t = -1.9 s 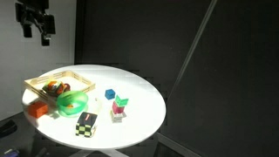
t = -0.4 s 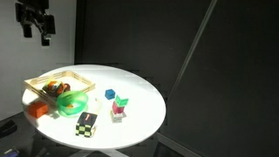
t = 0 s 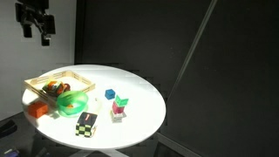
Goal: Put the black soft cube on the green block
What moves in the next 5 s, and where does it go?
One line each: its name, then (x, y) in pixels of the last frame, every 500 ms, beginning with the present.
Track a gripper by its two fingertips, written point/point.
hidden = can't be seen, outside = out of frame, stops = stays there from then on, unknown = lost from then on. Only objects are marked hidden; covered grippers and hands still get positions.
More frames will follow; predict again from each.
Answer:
gripper: (44, 46)/(28, 38) (45, 47)/(29, 39) (51, 48)/(35, 40) (63, 51)/(45, 43) (75, 56)/(57, 49) (87, 64)/(71, 57) (95, 70)/(80, 64) (103, 73)/(86, 67) (107, 74)/(90, 69) stops

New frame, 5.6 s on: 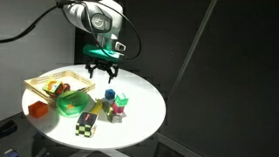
gripper: (108, 83)/(92, 78) (110, 89)/(94, 84) (110, 93)/(94, 89) (108, 95)/(92, 91) (107, 96)/(91, 93) (106, 99)/(91, 96) (107, 101)/(92, 98) (109, 104)/(94, 101) stops

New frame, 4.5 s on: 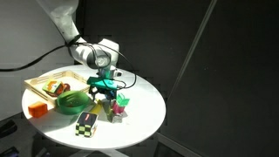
gripper: (109, 104)/(94, 101) (109, 105)/(95, 100) (110, 105)/(97, 100) (107, 108)/(95, 102) (101, 111)/(91, 103) (97, 113)/(88, 104) (97, 114)/(88, 104) (95, 117)/(89, 106) (91, 120)/(88, 109) (89, 124)/(88, 112) (89, 123)/(88, 112)

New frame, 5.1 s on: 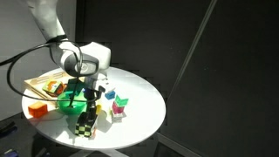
black checkered soft cube: (86, 125) (86, 126) (87, 128) (86, 128) (84, 127) (88, 119) (90, 113) (89, 110) (88, 110) (89, 109) (92, 104)
gripper: (89, 124)/(88, 112) (89, 127)/(89, 115) (90, 126)/(90, 119) (88, 125)/(88, 123) (87, 122)/(86, 120) (90, 114)/(90, 113) (92, 107)/(91, 106) (91, 103)/(90, 102) (91, 103)/(89, 102) (91, 103)/(89, 102) (95, 97)/(93, 96)

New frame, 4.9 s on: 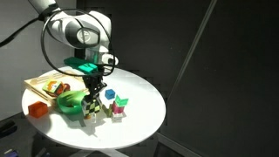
black checkered soft cube: (92, 106) (94, 99) (100, 91) (106, 87) (111, 88) (115, 87) (119, 88) (121, 89) stops
gripper: (93, 99)/(92, 98) (96, 93)/(94, 92) (102, 85)/(100, 85) (108, 81)/(107, 80) (114, 82)/(112, 81) (118, 82)/(116, 81) (121, 83)/(120, 82) (123, 84)/(122, 83) (124, 85)/(123, 84) stops

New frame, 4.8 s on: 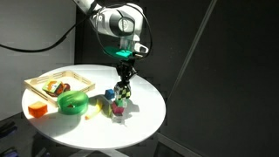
gripper: (125, 85)/(123, 85) (125, 85)/(123, 85) (128, 86)/(120, 82) (131, 85)/(119, 80) (131, 84)/(119, 78) (130, 80)/(118, 74) (126, 74)/(113, 68) (118, 73)/(104, 67) (107, 75)/(92, 69) (97, 76)/(81, 70) (85, 76)/(69, 69)

